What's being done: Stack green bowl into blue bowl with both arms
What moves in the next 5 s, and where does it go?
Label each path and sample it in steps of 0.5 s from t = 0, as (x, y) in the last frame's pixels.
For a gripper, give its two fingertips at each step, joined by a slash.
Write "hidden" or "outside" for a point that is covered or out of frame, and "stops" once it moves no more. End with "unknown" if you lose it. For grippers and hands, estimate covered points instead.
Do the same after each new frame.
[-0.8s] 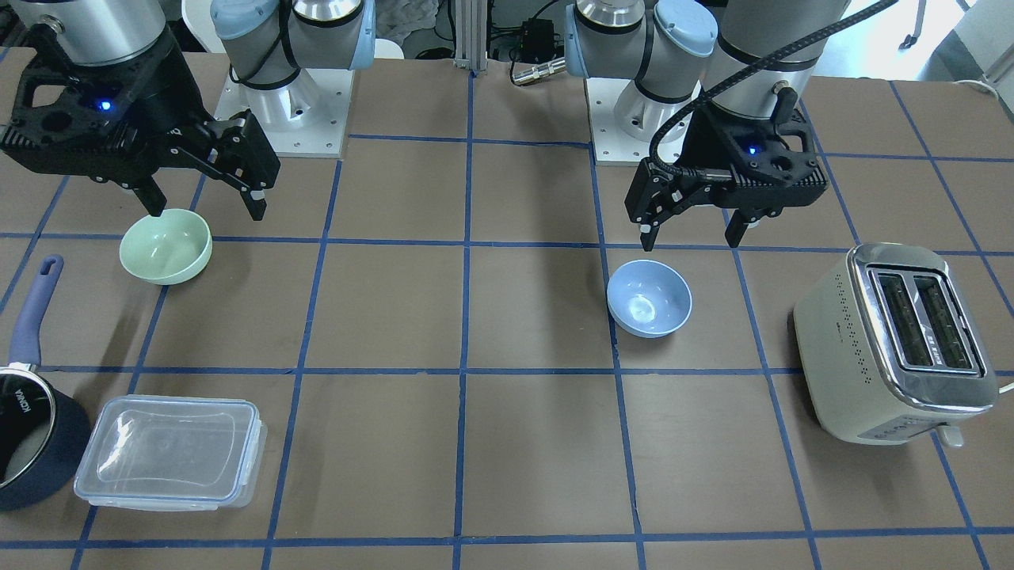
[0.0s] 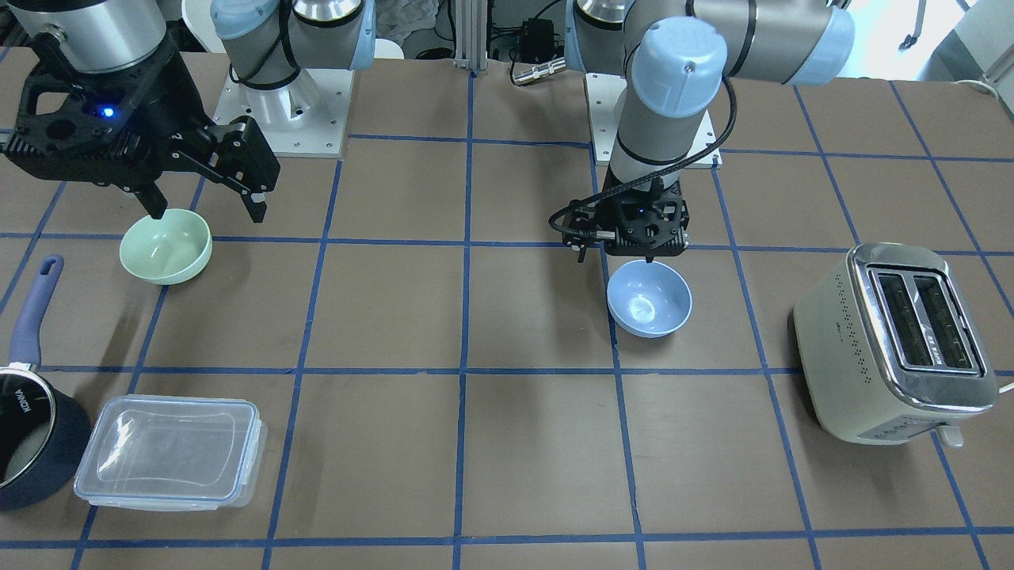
green bowl: (165, 247) (165, 247) (165, 247) (165, 247) (165, 247) (165, 247) (165, 247) (165, 247) (184, 263) (203, 279) (286, 308)
blue bowl: (650, 298) (646, 298) (643, 298) (608, 311) (538, 341) (511, 349) (496, 352) (480, 355) stops
robot's left gripper: (647, 258)/(585, 258) (632, 285)/(578, 287) (624, 300)/(592, 302) (582, 312)/(579, 312) (497, 351)/(493, 352) (450, 365)/(446, 366) (479, 355)/(444, 363) (654, 295)/(577, 296) (729, 256)/(649, 254) (743, 224)/(666, 223) (747, 218)/(670, 216)
robot's right gripper: (258, 216)/(167, 212) (262, 223)/(175, 219) (262, 221)/(175, 217) (235, 222)/(150, 216) (127, 221)/(44, 215) (94, 221)/(25, 209) (143, 240)/(91, 225) (159, 248)/(119, 236) (147, 245)/(133, 241) (147, 264)/(145, 264) (249, 301)/(247, 301)

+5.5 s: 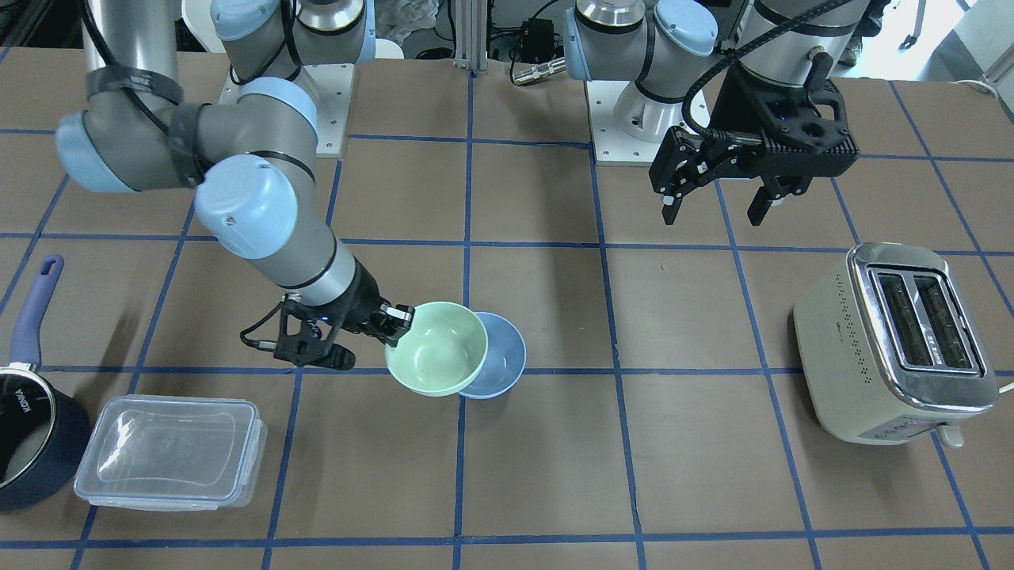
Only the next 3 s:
green bowl: (436, 348) (462, 350) (480, 352) stops
robot's right gripper: (390, 337)/(388, 337) (436, 341)/(434, 341) (438, 342)/(423, 341) (386, 328)/(325, 317) (260, 252)/(177, 234) (255, 206)/(169, 192) (258, 202)/(172, 190)

